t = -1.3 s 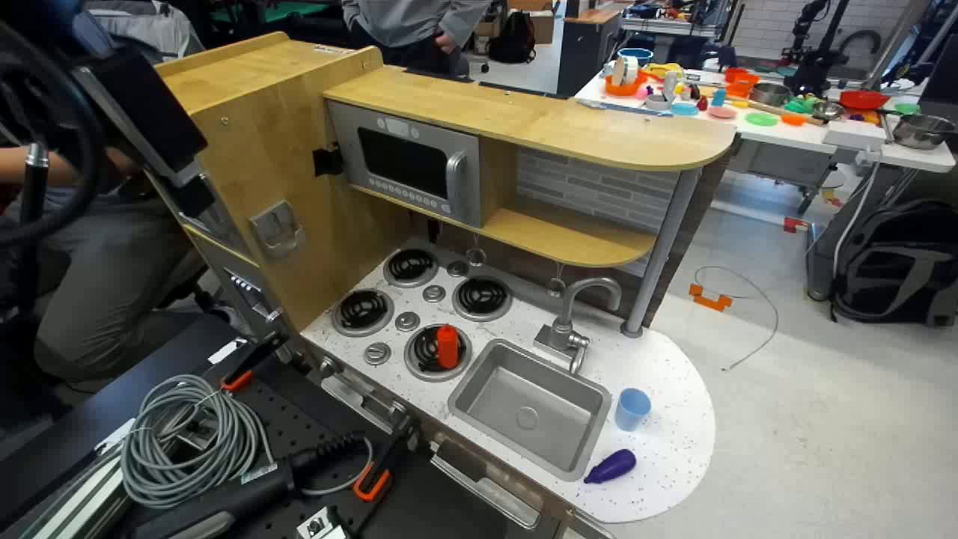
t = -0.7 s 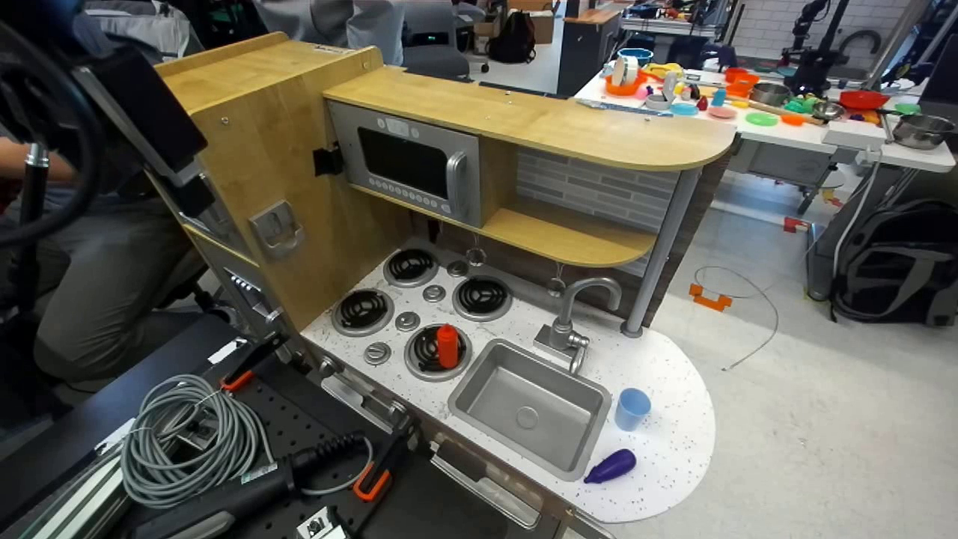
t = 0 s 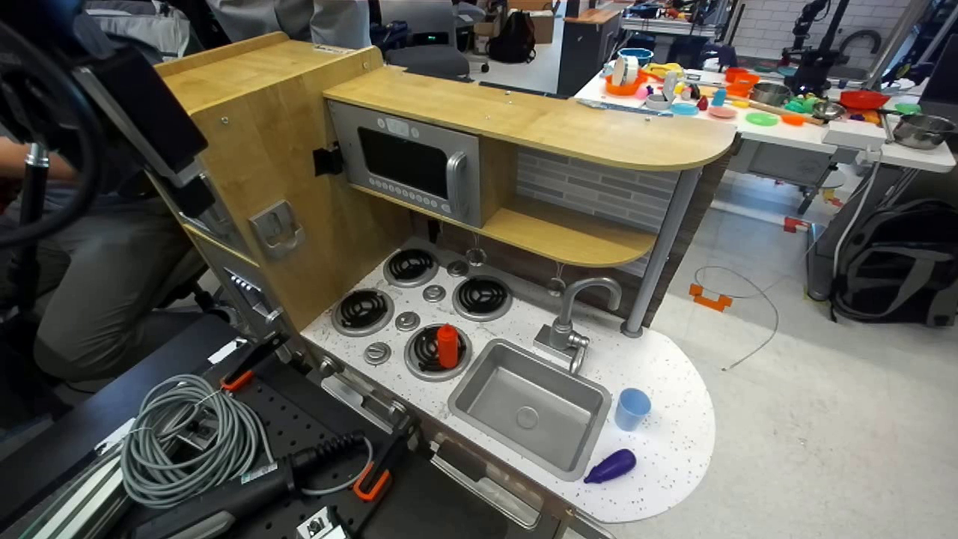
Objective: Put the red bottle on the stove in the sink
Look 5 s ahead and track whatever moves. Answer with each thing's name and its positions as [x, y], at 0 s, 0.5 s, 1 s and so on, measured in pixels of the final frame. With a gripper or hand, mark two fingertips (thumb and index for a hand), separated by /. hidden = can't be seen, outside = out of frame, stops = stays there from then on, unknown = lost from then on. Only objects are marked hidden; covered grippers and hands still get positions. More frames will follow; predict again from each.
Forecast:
human hand: outside outside outside outside outside outside outside outside outside [116, 132]/[127, 148] [99, 109]/[109, 124]
gripper: [202, 209]/[119, 190] [274, 242]/[200, 222] [349, 286]/[290, 264] [409, 319]/[359, 300] [439, 340]/[392, 326] [464, 353]/[420, 338] [470, 364]/[428, 350] [471, 355]/[430, 344] [462, 359]/[428, 350] [458, 351]/[442, 347] [463, 352]/[448, 348]

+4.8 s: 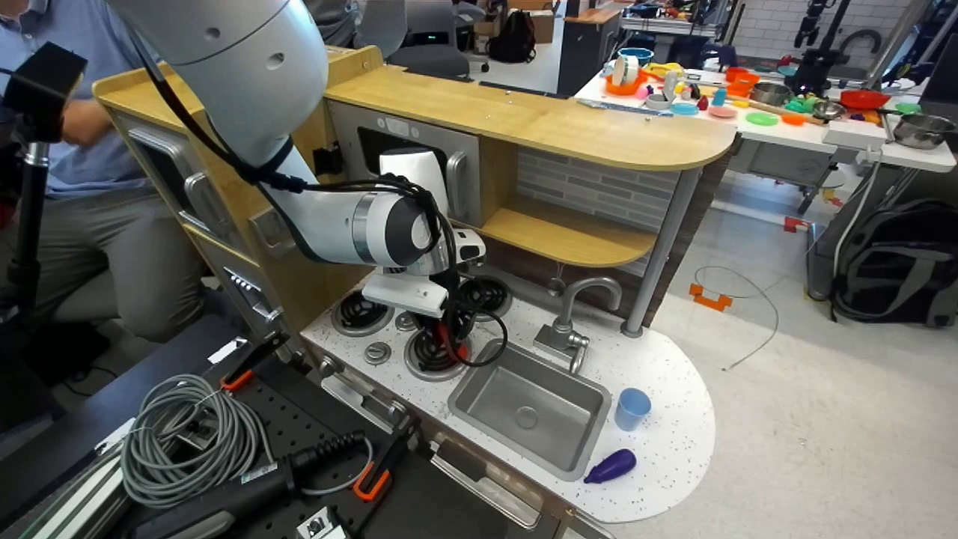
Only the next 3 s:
red bottle: [454, 341] [474, 359] [494, 378] [500, 397] stops
human hand: [99, 109]/[109, 124] outside outside [152, 182]/[149, 197] [153, 183]/[150, 198] outside outside
gripper: [457, 349]/[442, 345] [482, 364]/[466, 359] [499, 385]/[483, 381] [504, 407]/[489, 402] [509, 414]/[487, 407] [519, 415]/[477, 402] [518, 386]/[473, 374]

